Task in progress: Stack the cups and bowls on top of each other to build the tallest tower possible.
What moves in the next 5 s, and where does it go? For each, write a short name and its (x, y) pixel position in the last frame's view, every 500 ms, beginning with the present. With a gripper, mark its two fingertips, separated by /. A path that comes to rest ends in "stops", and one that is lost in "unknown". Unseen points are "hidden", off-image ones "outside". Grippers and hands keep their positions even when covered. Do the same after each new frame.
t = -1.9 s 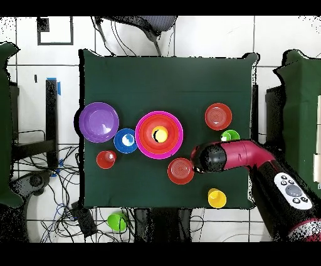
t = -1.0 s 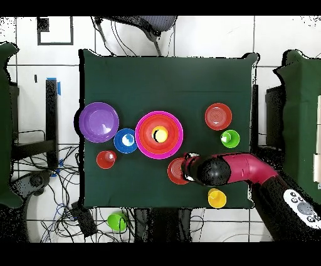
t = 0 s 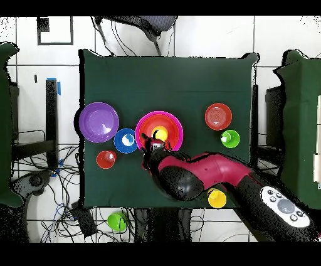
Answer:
red cup: (106, 159) (106, 159) (106, 159) (106, 159) (106, 159) (106, 159) (106, 159) (105, 160) (99, 161) (89, 163) (88, 165)
gripper: (145, 150)/(146, 139) (119, 146)/(119, 136) (100, 145)/(100, 136) (107, 137)/(108, 128) (113, 136)/(115, 128) (119, 139)/(122, 131) (120, 146)/(124, 138) (116, 155)/(120, 147) (109, 158)/(112, 150) (99, 161)/(100, 153) (91, 168)/(92, 159)

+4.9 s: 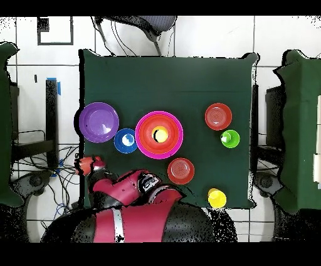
red cup: (88, 165) (87, 162) (87, 161) (88, 163) (89, 167) (92, 173) (97, 183) (102, 191) (105, 194) (104, 193) (101, 190)
gripper: (92, 167)/(93, 159) (91, 163)/(91, 155) (95, 153)/(94, 146) (106, 144)/(105, 137) (116, 142)/(115, 135) (121, 144)/(121, 137) (121, 143)/(121, 136) (121, 145)/(120, 137) (117, 148)/(117, 140) (109, 147)/(109, 139) (105, 157)/(105, 148)

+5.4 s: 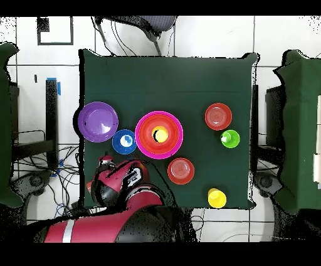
gripper: (106, 164)/(106, 156) (104, 162)/(104, 154) (100, 154)/(99, 146) (100, 154)/(100, 146) (104, 158)/(103, 150) (105, 155)/(105, 147) (104, 149)/(103, 142) (103, 144)/(102, 136) (102, 140)/(102, 132) (103, 141)/(103, 133) (107, 140)/(107, 133)

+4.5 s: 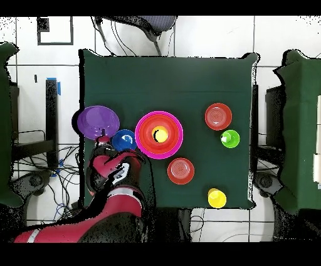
purple bowl: (98, 123) (97, 124) (97, 125) (97, 124) (95, 120) (95, 120) (96, 120) (101, 120) (103, 122) stops
gripper: (103, 141)/(103, 133) (107, 140)/(107, 133) (108, 140)/(108, 132) (108, 140)/(108, 132) (110, 141)/(109, 133) (110, 140)/(110, 132) (111, 142)/(110, 134) (111, 143)/(110, 136) (111, 143)/(110, 136) (110, 140)/(110, 138) (110, 140)/(110, 138)

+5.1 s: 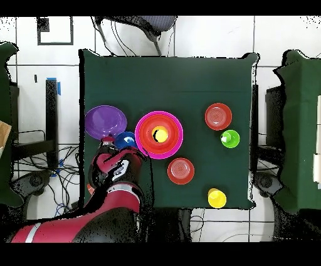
purple bowl: (106, 122) (104, 117) (107, 118) (100, 119) (101, 112) (123, 104) (143, 99) (143, 97) (144, 97) (152, 95) (160, 91)
gripper: (109, 139)/(109, 138) (107, 137)/(107, 136) (103, 139)/(103, 139) (91, 142)/(91, 142) (91, 136)/(91, 136) (117, 126)/(117, 126) (135, 122)/(135, 122) (136, 122)/(136, 122) (137, 122)/(137, 122) (147, 122)/(147, 122) (154, 118)/(154, 118)

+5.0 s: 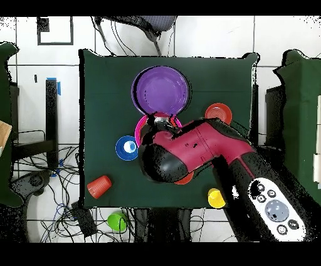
purple bowl: (160, 91) (161, 91) (159, 93) (159, 99) (162, 105) (167, 110) (167, 113) (167, 114) (164, 116) (162, 117) (161, 116)
gripper: (154, 118)/(154, 118) (156, 118)/(156, 118) (154, 119)/(154, 119) (154, 124)/(154, 124) (158, 130)/(158, 130) (162, 135)/(162, 135) (162, 138)/(162, 138) (164, 139)/(164, 139) (161, 141)/(161, 141) stops

